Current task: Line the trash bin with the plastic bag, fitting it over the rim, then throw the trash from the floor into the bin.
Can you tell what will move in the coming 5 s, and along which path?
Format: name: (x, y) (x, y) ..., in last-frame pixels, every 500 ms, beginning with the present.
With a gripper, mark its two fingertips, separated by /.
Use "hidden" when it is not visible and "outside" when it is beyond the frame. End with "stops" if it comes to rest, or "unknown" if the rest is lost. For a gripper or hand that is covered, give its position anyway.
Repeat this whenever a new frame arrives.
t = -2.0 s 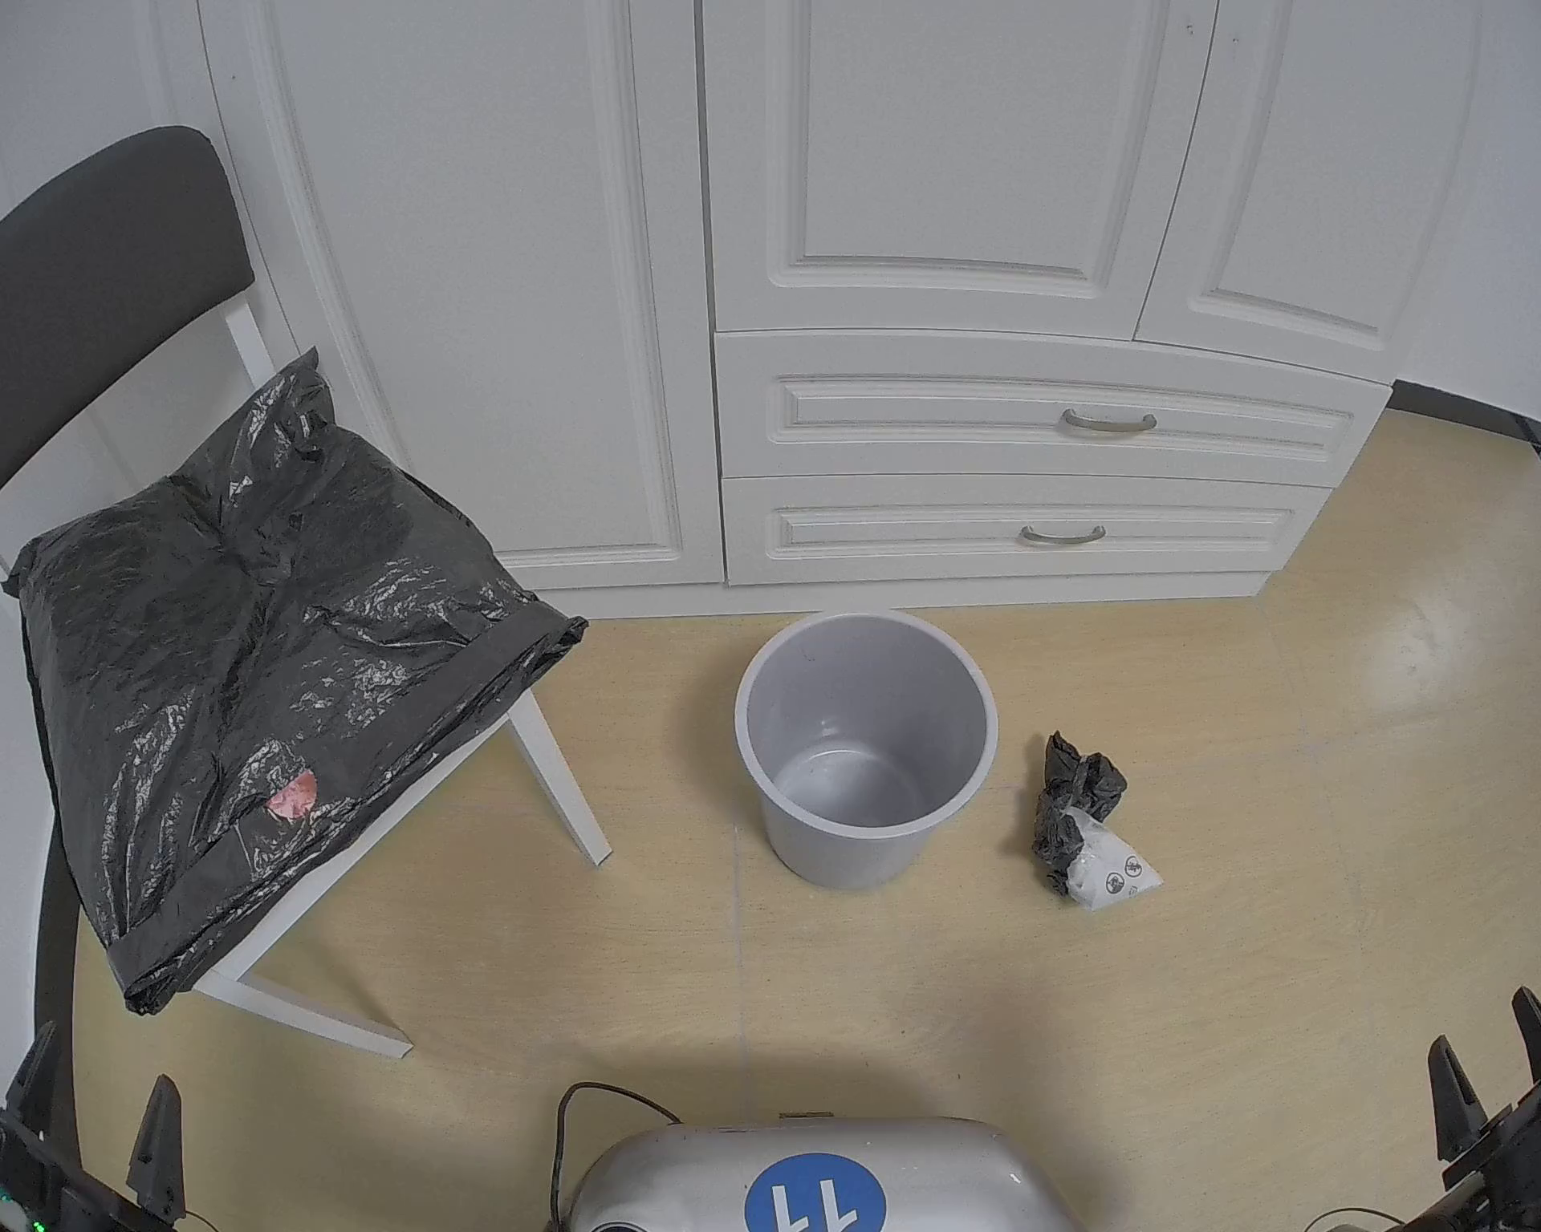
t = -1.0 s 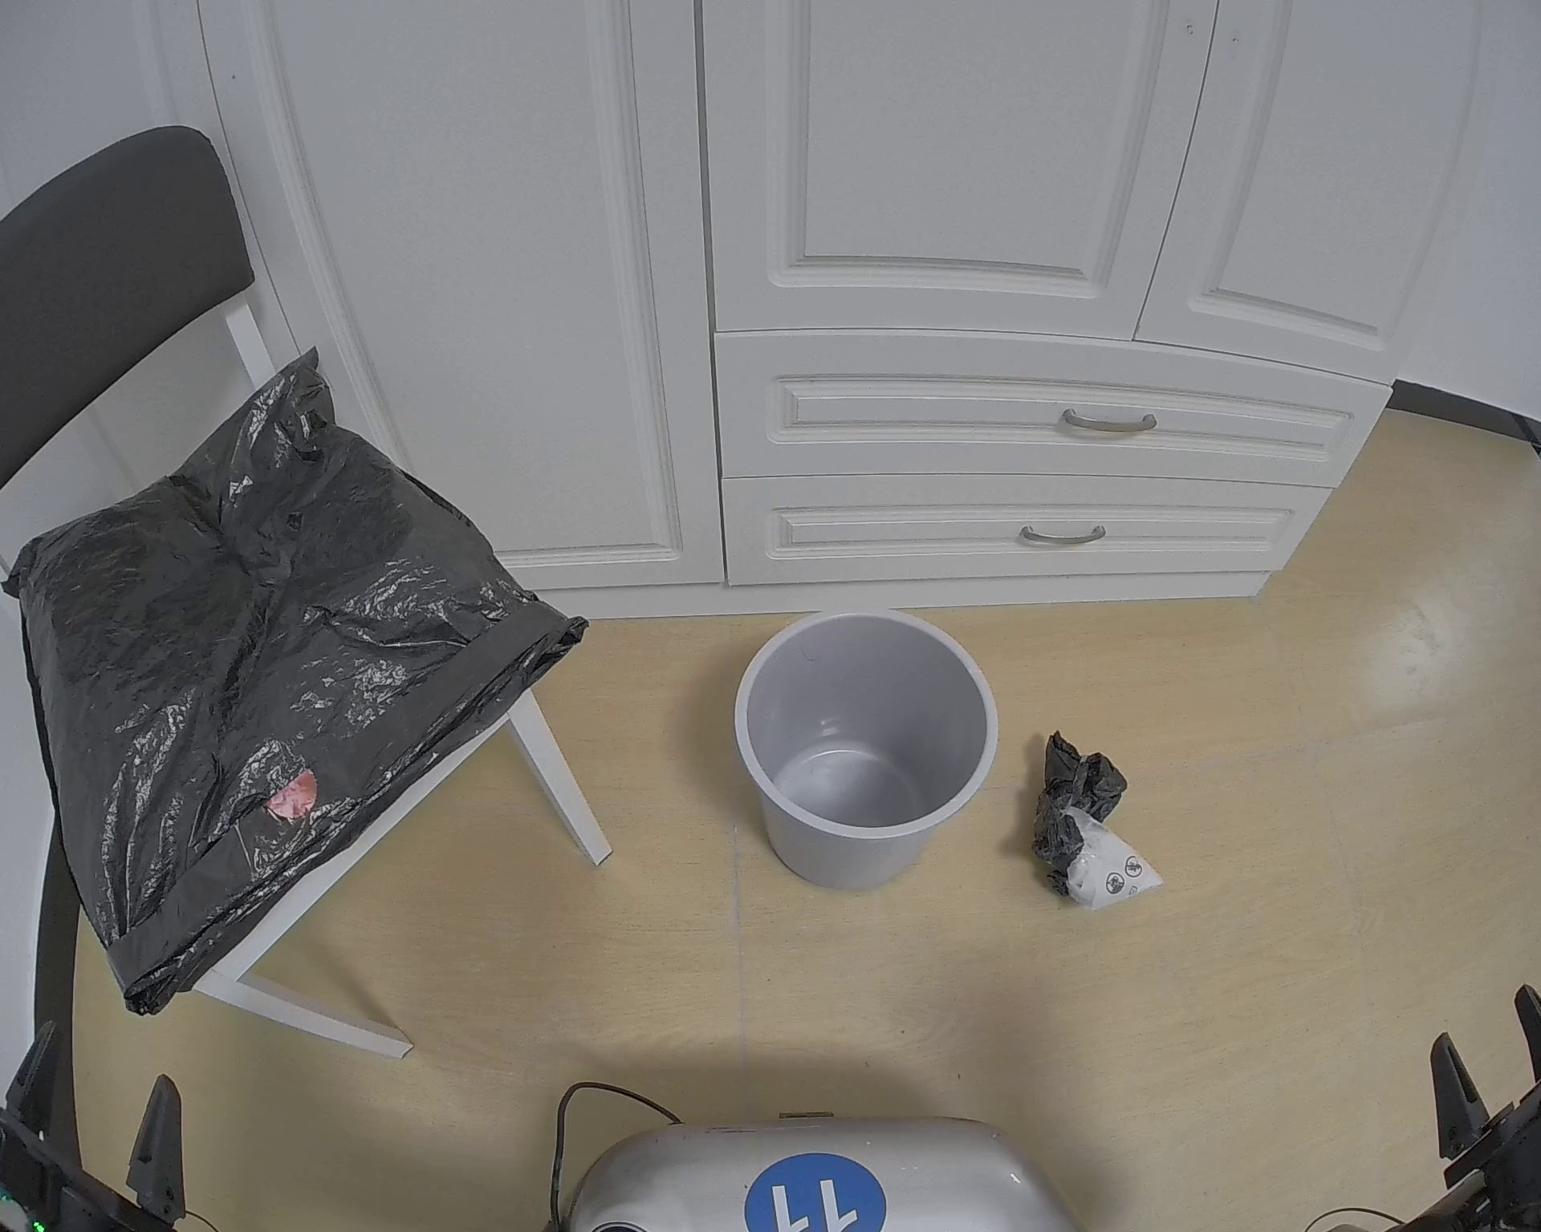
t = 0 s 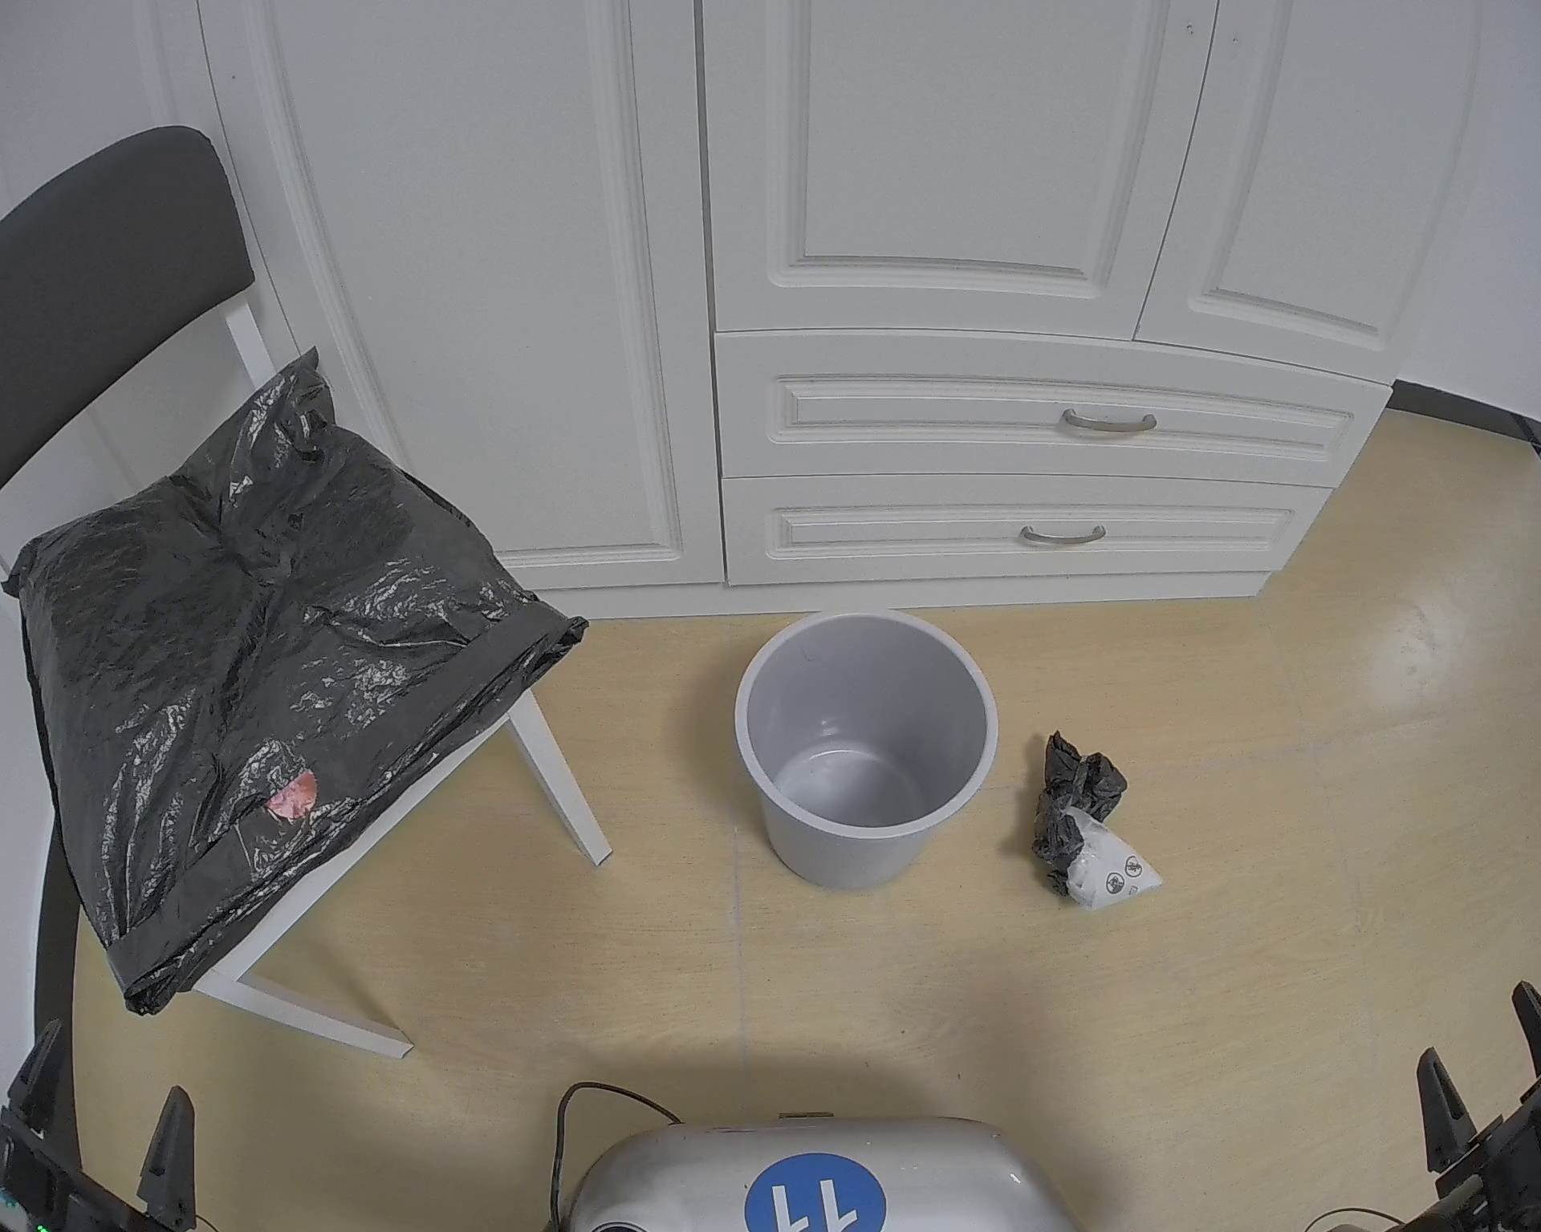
large black plastic bag: (260, 654) (260, 654) (260, 654) (260, 654) (260, 654) (260, 654) (261, 652) (262, 647) (268, 636) (276, 620) (286, 611)
robot's left gripper: (67, 1033)/(183, 1095) (28, 1002)/(123, 1045) outside/(31, 990) outside/(73, 1082) (59, 970)/(175, 1047) (76, 974)/(197, 1074) (40, 946)/(151, 1027) (43, 917)/(143, 978) (18, 890)/(119, 942) (25, 841)/(123, 877) (30, 807)/(124, 825)
robot's right gripper: (1428, 1054)/(1516, 992) (1506, 991)/outside (1504, 999)/outside outside (1468, 732)/(1532, 715) (1365, 778)/(1450, 754) (1356, 788)/(1442, 760) (1343, 787)/(1431, 756) stops

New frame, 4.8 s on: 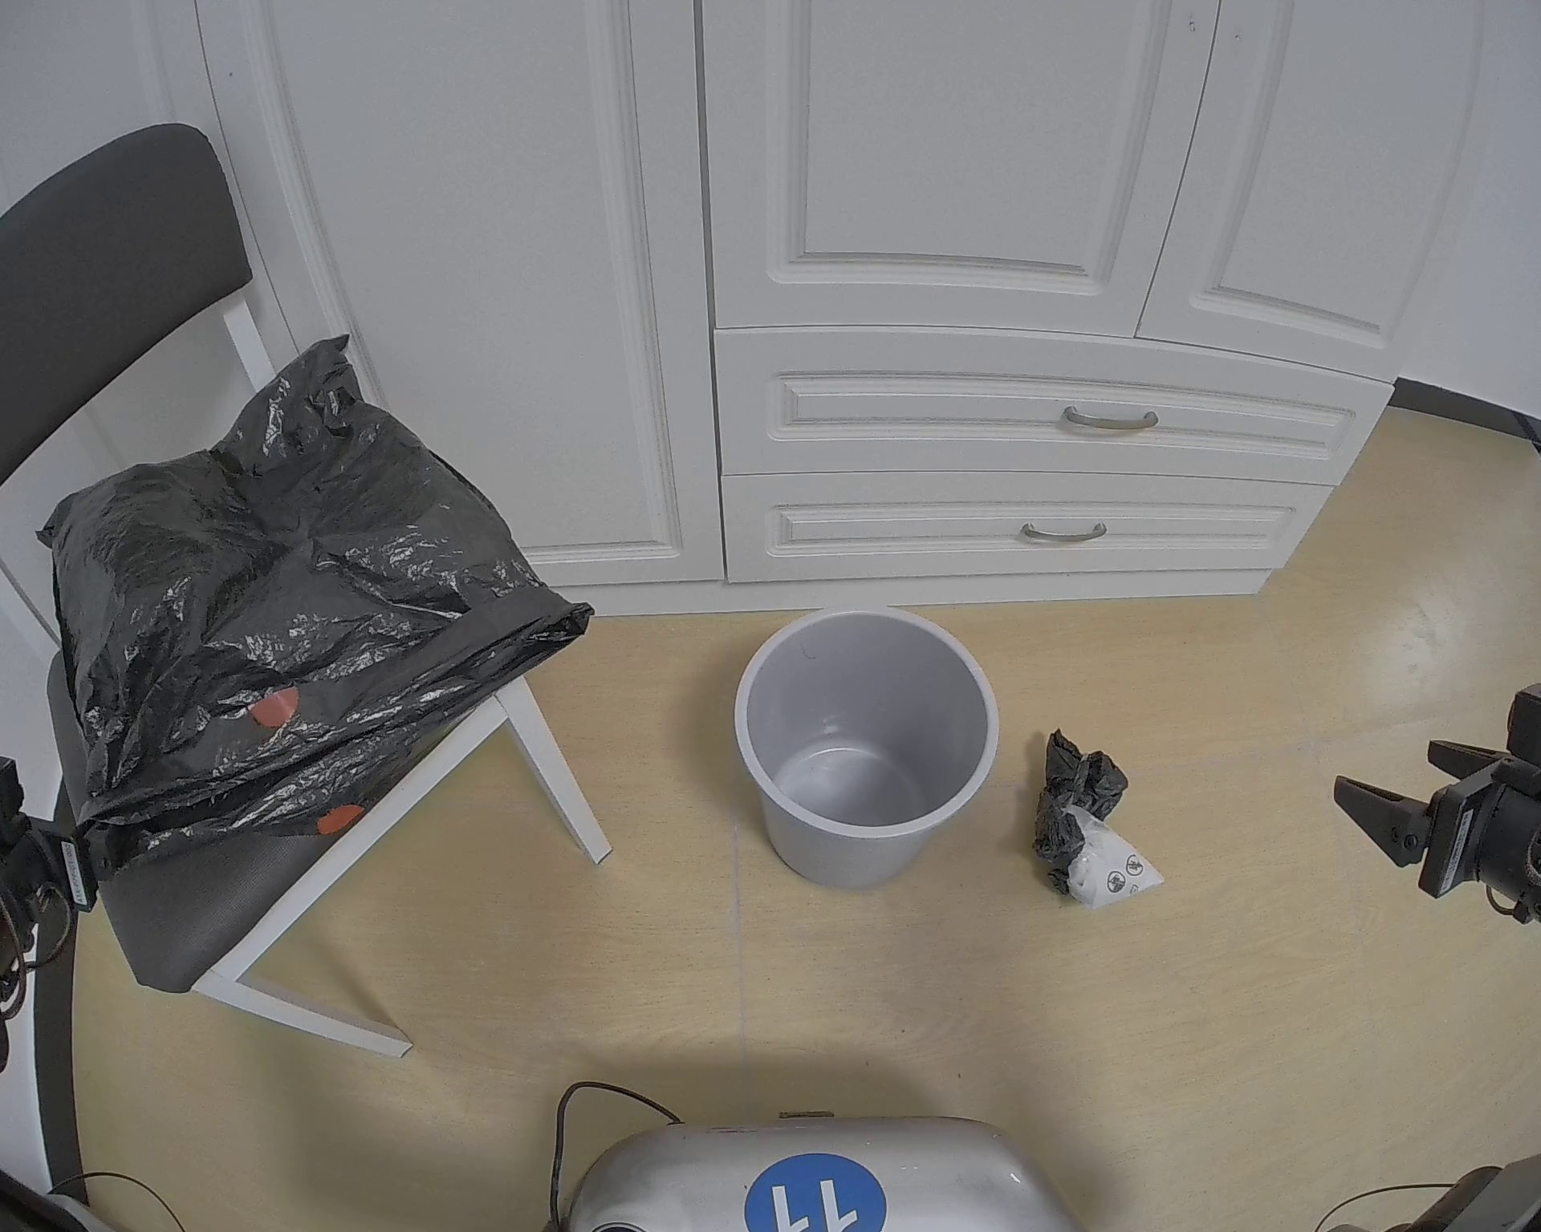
large black plastic bag: (282, 611) (291, 611) (293, 614) (295, 623) (296, 632) (294, 633) (291, 691) (282, 763) (276, 736) (281, 708) (319, 673)
robot's left gripper: (22, 800)/(116, 819) (42, 806)/(135, 818) (95, 815)/(103, 816) (141, 851)/(148, 854) (135, 848)/(142, 853) (120, 830)/(124, 838) (91, 871)/(96, 878) (51, 976)/(55, 981) (29, 940)/(35, 945) (28, 676)/(36, 688) (48, 431)/(54, 444)
robot's right gripper: (1341, 786)/(1430, 751) (1338, 796)/(1427, 759) (1340, 797)/(1430, 758) (1351, 788)/(1440, 749) (1362, 787)/(1449, 742) (1351, 801)/(1440, 749) (1344, 821)/(1435, 760) (1330, 847)/(1422, 779) (1314, 861)/(1407, 790) (1236, 873)/(1331, 796) (1100, 935)/(1205, 828)

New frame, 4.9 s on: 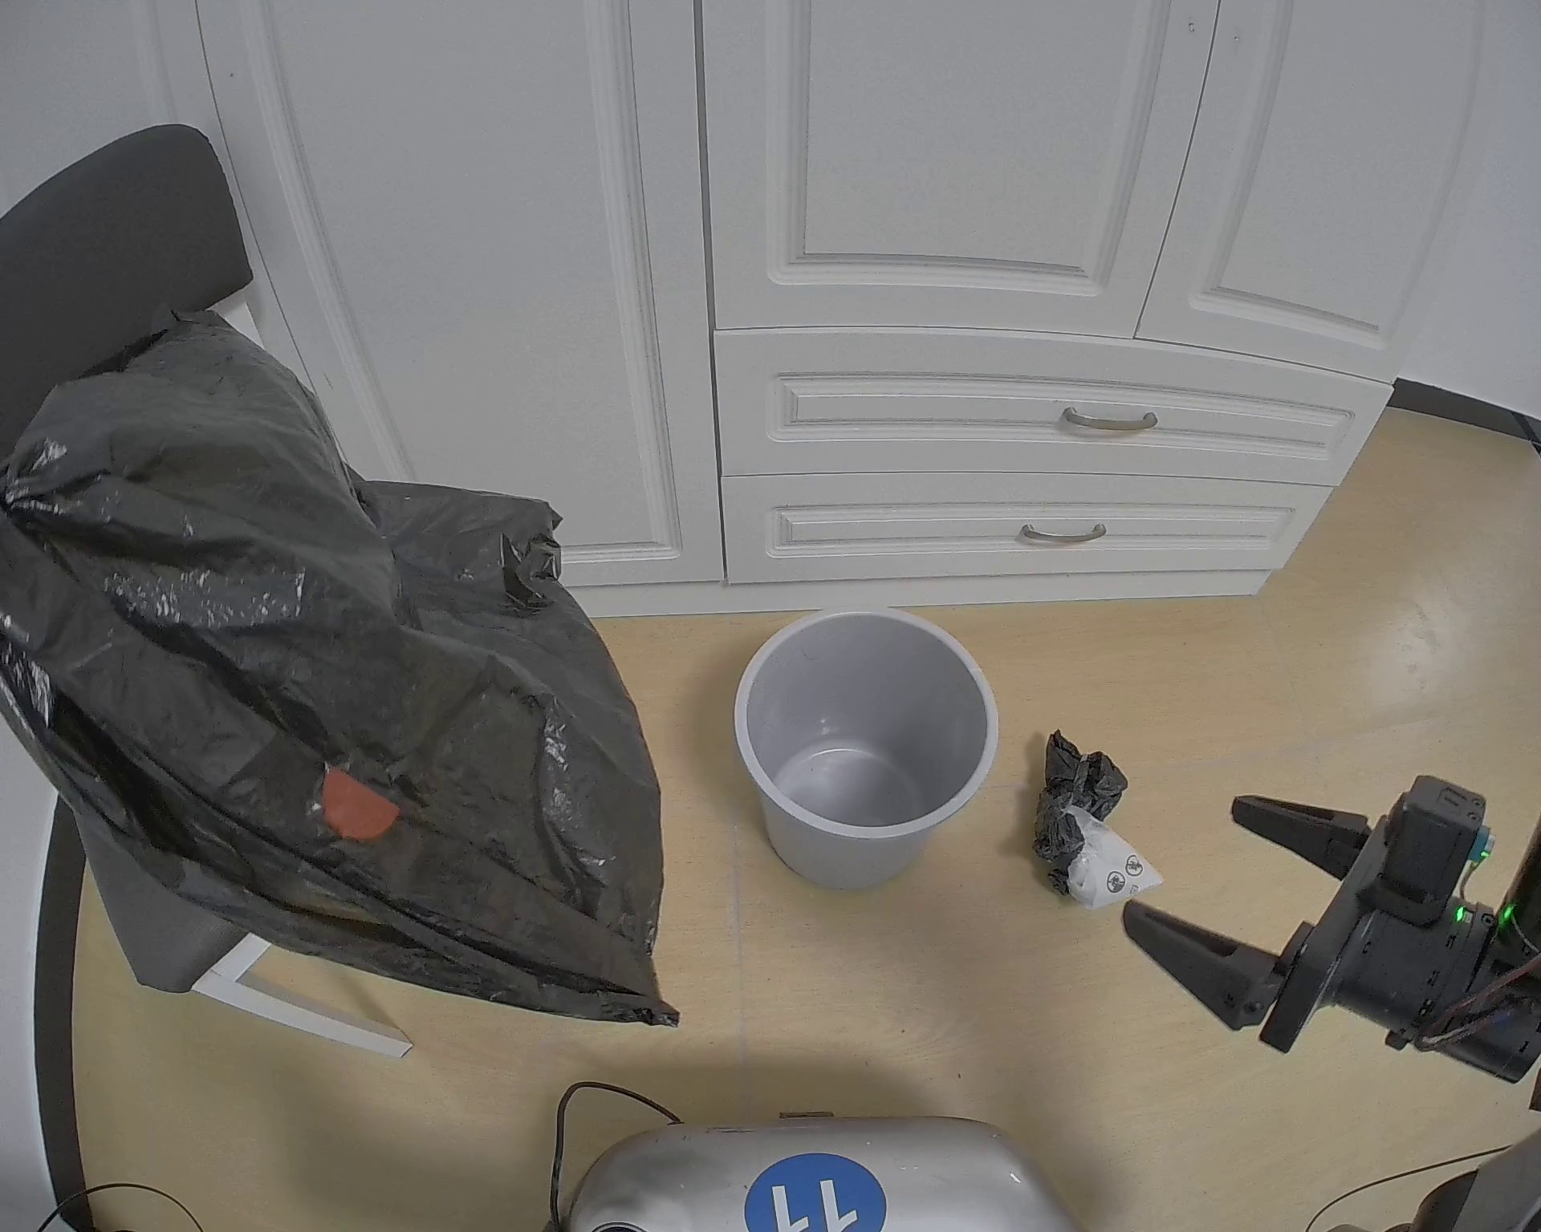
large black plastic bag: (318, 683) (325, 634) (332, 595) (337, 573) (319, 602) (322, 594) (323, 582) (339, 522) (354, 481) stops
robot's left gripper: (38, 466)/(45, 480) (55, 313)/(60, 325) (68, 232)/(73, 243) (69, 217)/(74, 228) (42, 233)/(47, 245) (41, 229)/(46, 240) (39, 224)/(44, 235) (37, 215)/(42, 226) (46, 196)/(51, 206) stops
robot's right gripper: (1133, 911)/(1236, 810) (949, 946)/(1076, 824) (754, 1095)/(904, 966) (616, 1030)/(774, 943) (651, 896)/(817, 836) (613, 1010)/(776, 928) (617, 932)/(779, 881) (620, 781)/(793, 770) (649, 692)/(816, 709) (691, 675)/(843, 702) (659, 703)/(795, 733)

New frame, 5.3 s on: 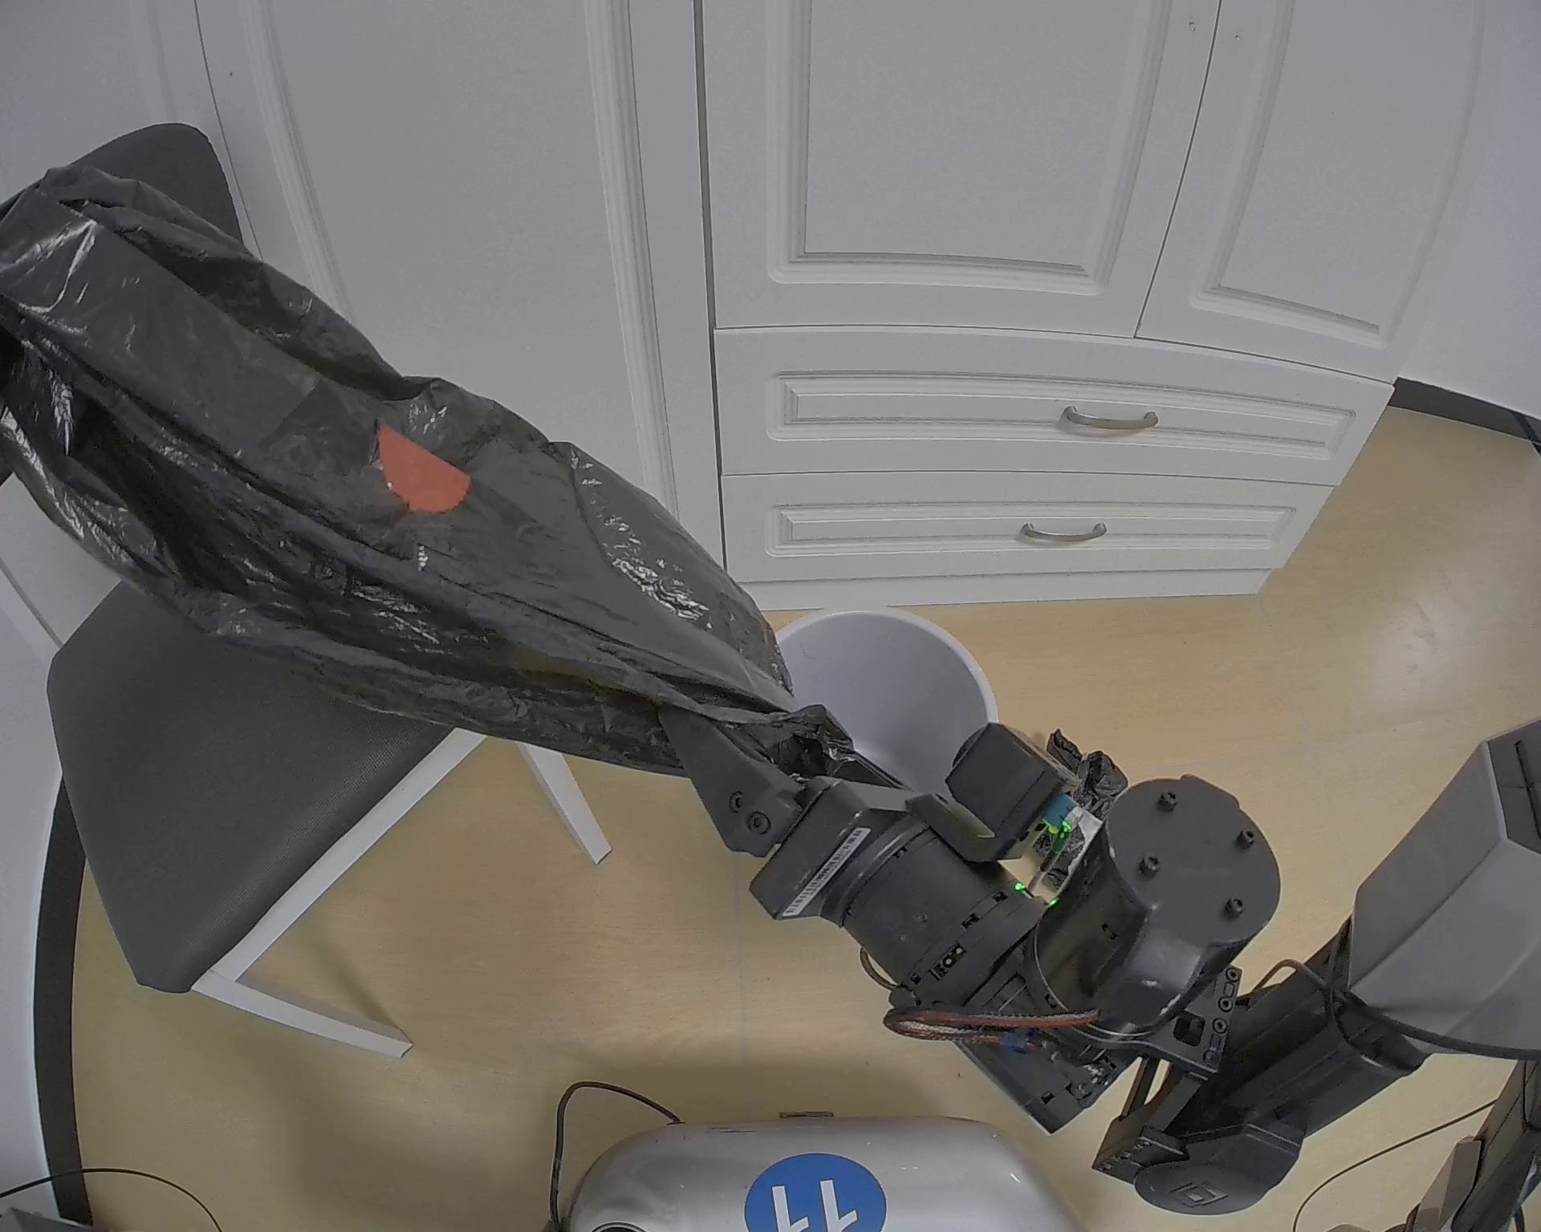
large black plastic bag: (373, 484) (380, 486) (388, 528) (396, 569) (482, 609) (588, 649) (693, 688) (757, 673) (818, 666) (876, 670) (935, 674)
robot's left gripper: (69, 194)/(74, 204) (71, 208)/(77, 218) (73, 230)/(79, 241) (119, 312)/(127, 321) (188, 360)/(195, 362) (287, 551)/(295, 552) (276, 580)/(283, 577) (370, 484)/(377, 482) (583, 410)/(593, 408) (862, 500)/(872, 500) (847, 584)/(856, 583)
robot's right gripper: (672, 701)/(805, 734) (697, 690)/(823, 725) (716, 693)/(811, 721) (774, 702)/(781, 704) (926, 582)/(933, 583) (1074, 508)/(1081, 508) (1078, 518)/(1086, 519) (1124, 506)/(1131, 507) (1217, 518)/(1224, 516) (1136, 538)/(1144, 536) (1014, 535)/(1022, 534)

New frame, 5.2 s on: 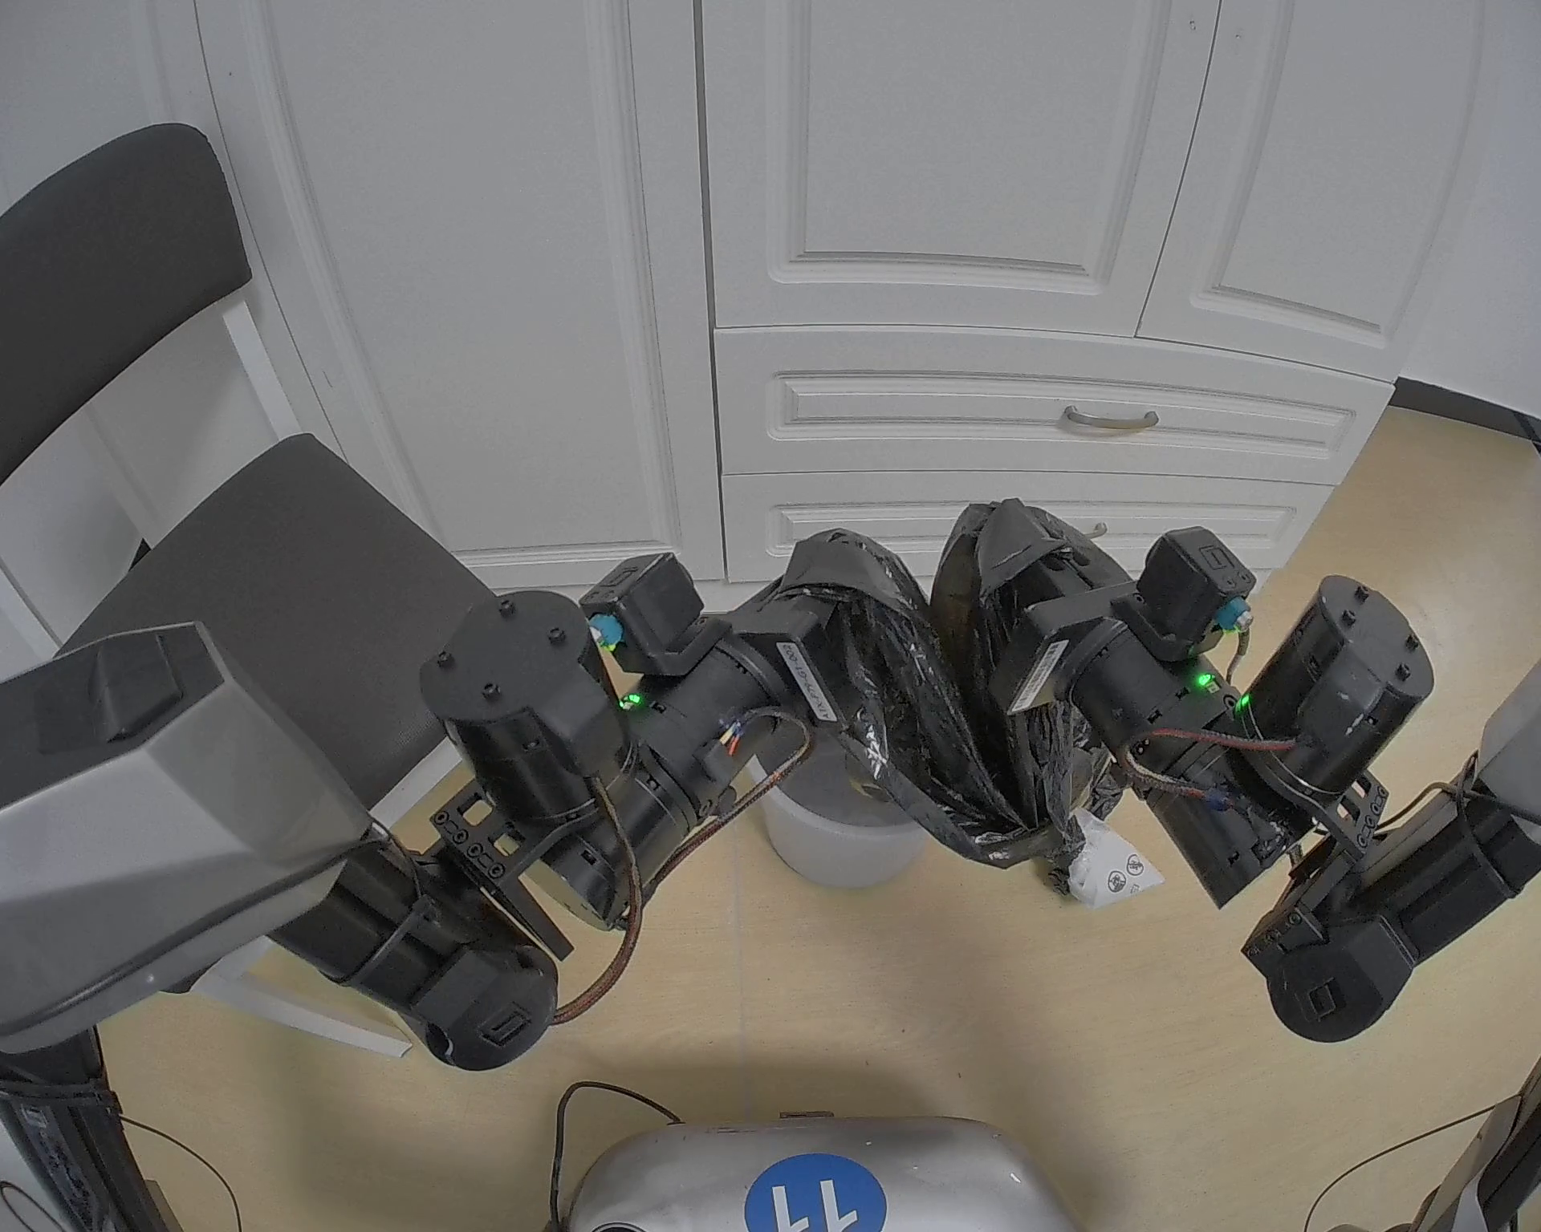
large black plastic bag: (958, 676) (938, 596) (942, 591) (951, 604) (954, 621) (963, 630) (972, 639) (953, 665) (915, 703) (927, 710) (932, 716)
robot's left gripper: (832, 566)/(840, 566) (815, 466)/(824, 464) (839, 550)/(847, 548) (847, 565)/(855, 563) (848, 533)/(857, 531) (879, 504)/(887, 502) (876, 542)/(884, 540) (790, 636)/(797, 635) (768, 650)/(774, 649) (779, 689)/(807, 687) (759, 735)/(873, 736)
robot's right gripper: (996, 516)/(1004, 515) (1024, 421)/(1031, 421) (1003, 441)/(1010, 441) (1000, 458)/(1008, 458) (1037, 450)/(1045, 449) (1080, 432)/(1088, 431) (1077, 452)/(1085, 451) (998, 580)/(1006, 578) (964, 692)/(971, 691) (956, 603)/(962, 605) (920, 607)/(927, 610)

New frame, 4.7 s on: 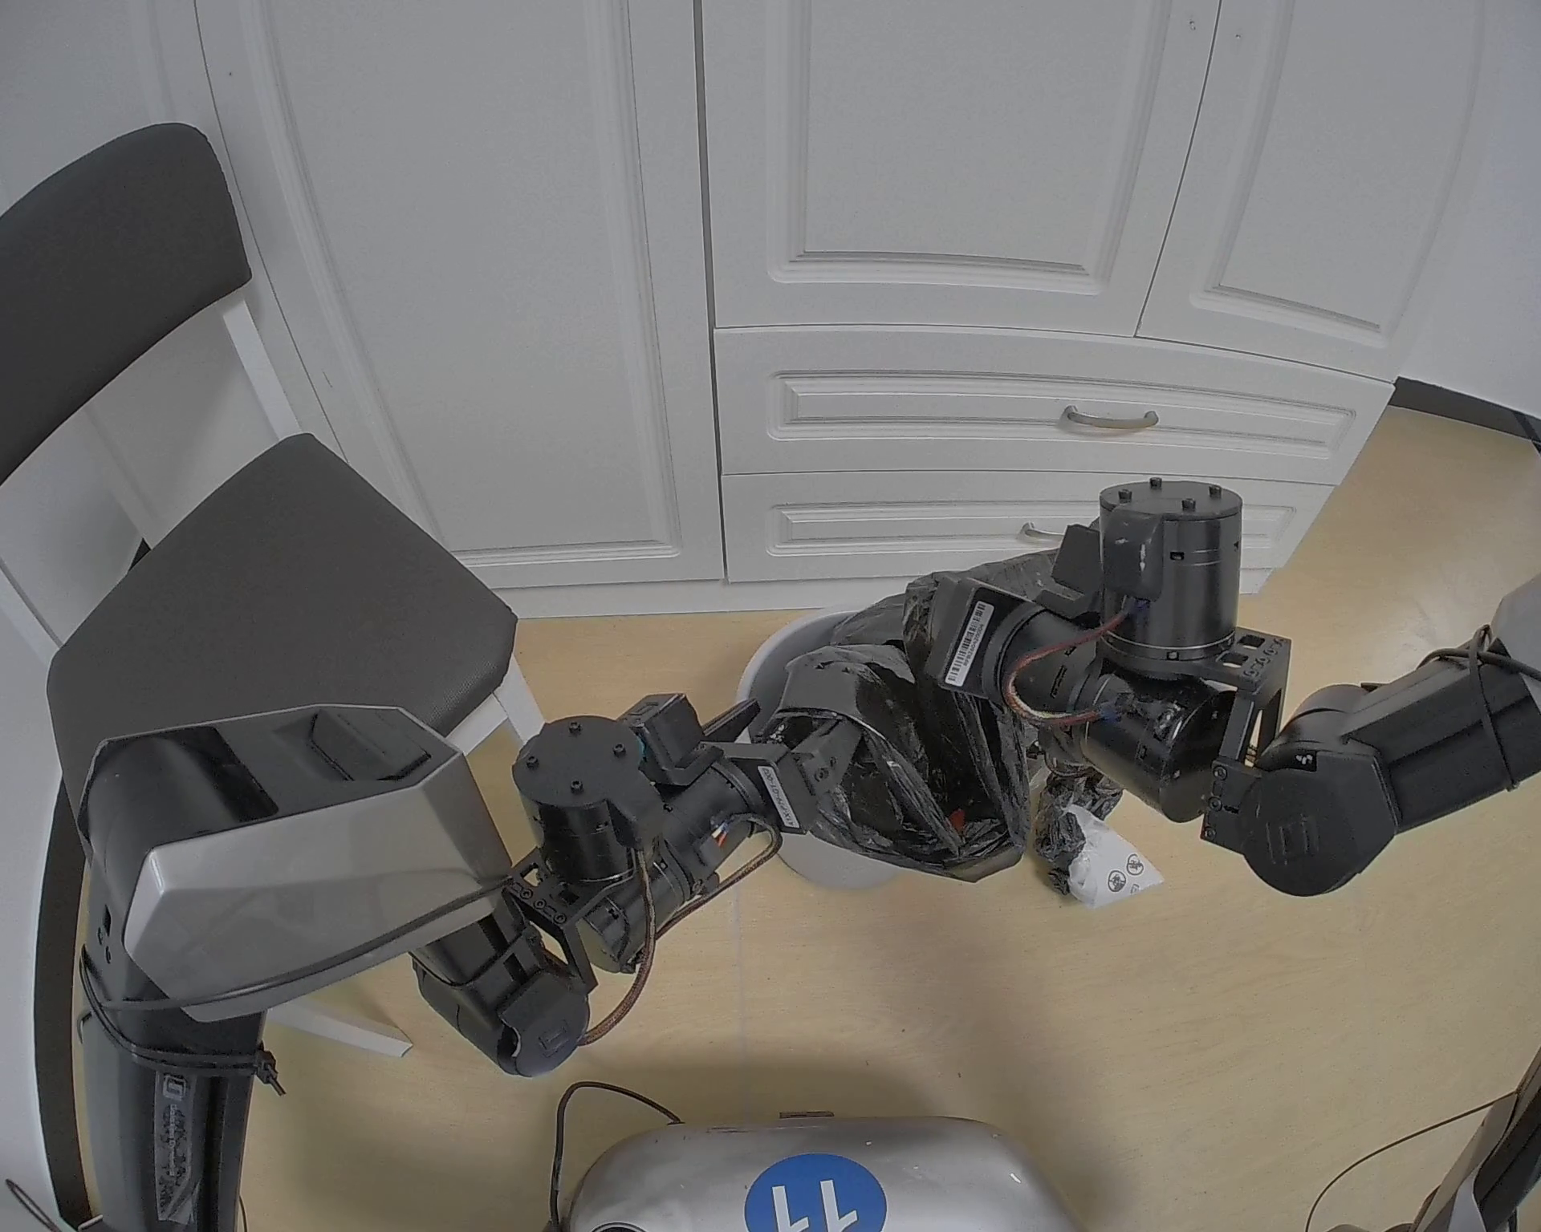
large black plastic bag: (929, 712) (933, 718) (942, 716) (946, 709) (938, 702) (928, 694) (917, 687) (908, 685) (900, 684) (896, 676) (876, 669)
robot's left gripper: (754, 713)/(857, 711) (786, 759)/(902, 765) (839, 813)/(960, 830) (848, 839)/(968, 860) (848, 845)/(968, 867) (853, 812)/(974, 825) (864, 770)/(990, 768) (885, 773)/(1028, 772) (872, 763)/(1018, 750) (836, 735)/(977, 721) (814, 704)/(957, 687)
robot's right gripper: (943, 607)/(950, 609) (913, 597)/(919, 600) (895, 603)/(902, 606) (902, 589)/(908, 592) (901, 586)/(908, 589) (852, 627)/(859, 629) (834, 620)/(841, 623) (836, 606)/(843, 609) (827, 609)/(834, 613) (860, 587)/(868, 590) (860, 578)/(867, 582)

